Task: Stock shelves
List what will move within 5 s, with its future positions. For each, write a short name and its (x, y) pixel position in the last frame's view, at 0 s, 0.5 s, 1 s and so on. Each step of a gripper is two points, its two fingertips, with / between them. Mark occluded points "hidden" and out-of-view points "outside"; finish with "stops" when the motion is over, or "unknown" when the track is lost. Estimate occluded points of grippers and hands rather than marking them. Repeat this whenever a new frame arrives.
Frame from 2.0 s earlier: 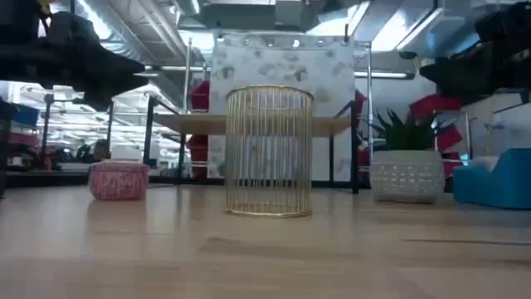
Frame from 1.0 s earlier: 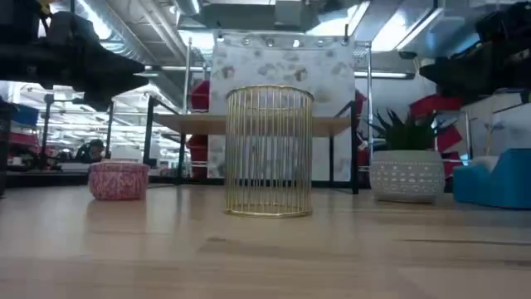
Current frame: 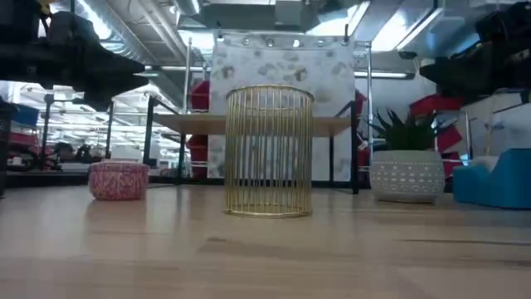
right gripper: (419, 71)/(433, 76) (420, 69)/(434, 74) (423, 38)/(436, 46) (380, 6)/(398, 15) outside outside outside (262, 61)/(268, 65) (259, 87)/(264, 91) (261, 108)/(267, 111) (264, 115)/(270, 118)

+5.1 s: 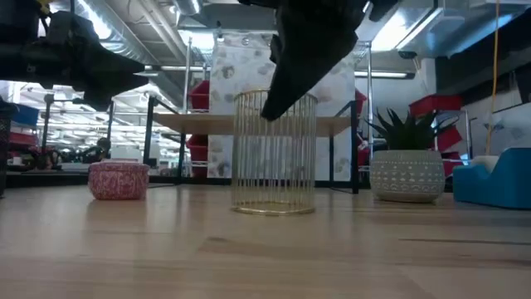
gold wire cup: (275, 152) (264, 153) (253, 155) (241, 156) (245, 159) (249, 161) stops
right gripper: (265, 116)/(270, 119) (254, 124)/(259, 126) (243, 131)/(247, 133) (231, 139)/(236, 140) (233, 137)/(238, 139) (235, 135)/(239, 137) (236, 134)/(241, 135) (242, 143)/(247, 143) (248, 151)/(252, 150) (254, 160)/(258, 158) (254, 154)/(258, 152)

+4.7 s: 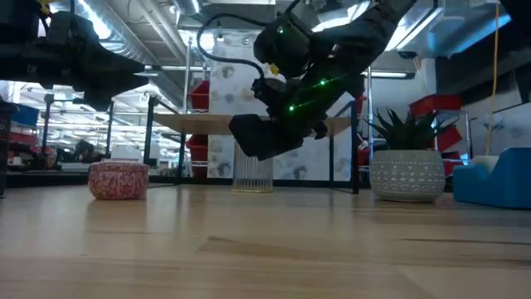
pink patterned round container: (119, 180) (119, 180) (119, 180) (119, 180) (119, 180) (119, 180) (119, 180) (120, 180) (125, 180) (128, 179) (129, 179)
right gripper: (258, 159)/(262, 156) (251, 150)/(256, 149) (237, 166)/(242, 164) (237, 165)/(243, 163) (234, 154)/(241, 152) (208, 117)/(222, 115) (136, 136)/(181, 143) (97, 147)/(155, 165) (96, 172)/(151, 176) (96, 190)/(149, 180) (96, 183)/(138, 176)

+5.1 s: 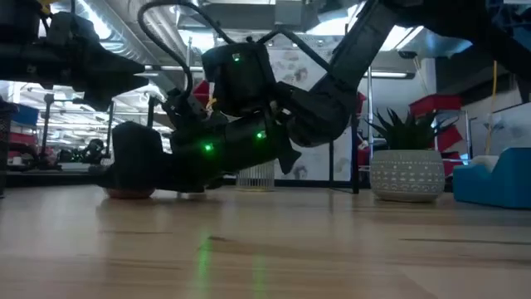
pink patterned round container: (129, 179) (131, 172) (142, 131) (197, 70) (234, 70) (250, 95) (253, 105) stops
right gripper: (96, 181)/(136, 175) (99, 174)/(137, 169) (110, 134)/(147, 131) (174, 69)/(201, 68) (217, 70)/(237, 69) (235, 96)/(253, 94) (238, 105)/(256, 104) (237, 107)/(258, 107) (236, 106)/(262, 108) (235, 105)/(265, 108) outside

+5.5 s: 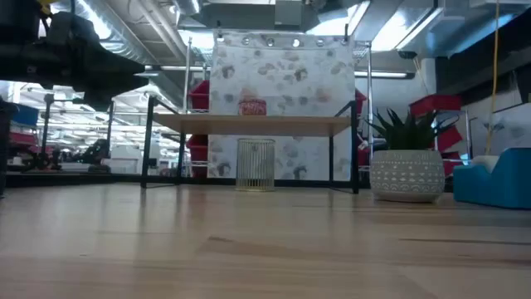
succulent in gray patterned pot: (407, 159) (407, 159) (407, 159) (407, 159) (407, 159) (407, 159) (407, 159) (399, 159) (359, 158) (315, 156) (275, 153)
left gripper: (145, 67)/(149, 81) (145, 67)/(149, 79) (145, 66)/(149, 82) (133, 32)/(145, 52) (163, 0)/(173, 12) (265, 69)/(267, 66) (306, 142)/(316, 136) (299, 173)/(310, 170) (258, 190)/(266, 186) (226, 196)/(232, 192) (216, 196)/(223, 191)
right gripper: outside outside outside (421, 60)/(426, 58) (438, 54)/(446, 51) (424, 93)/(452, 95) (415, 136)/(441, 139) (412, 169)/(435, 168) (384, 187)/(389, 184) (345, 199)/(341, 194) (299, 202)/(295, 196)

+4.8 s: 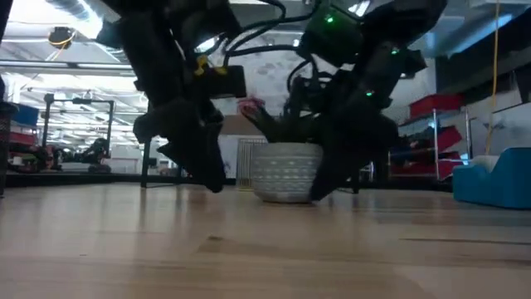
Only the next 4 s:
succulent in gray patterned pot: (286, 154) (262, 152) (258, 151) (257, 150) (250, 149) (246, 149) (245, 148) (241, 131) (209, 100)
left gripper: (216, 191)/(222, 187) (217, 202)/(225, 196) (219, 202)/(225, 197) (222, 196)/(229, 190) (213, 184)/(220, 178) (211, 184)/(217, 178) (209, 184)/(216, 178) (202, 161)/(208, 154) (179, 137)/(186, 131)
right gripper: (314, 199)/(310, 194) (283, 204)/(279, 198) (278, 204)/(274, 198) (275, 204)/(272, 198) (270, 201)/(266, 196) (262, 205)/(259, 200) (261, 205)/(258, 199) (252, 194)/(248, 188) (233, 150)/(227, 144)

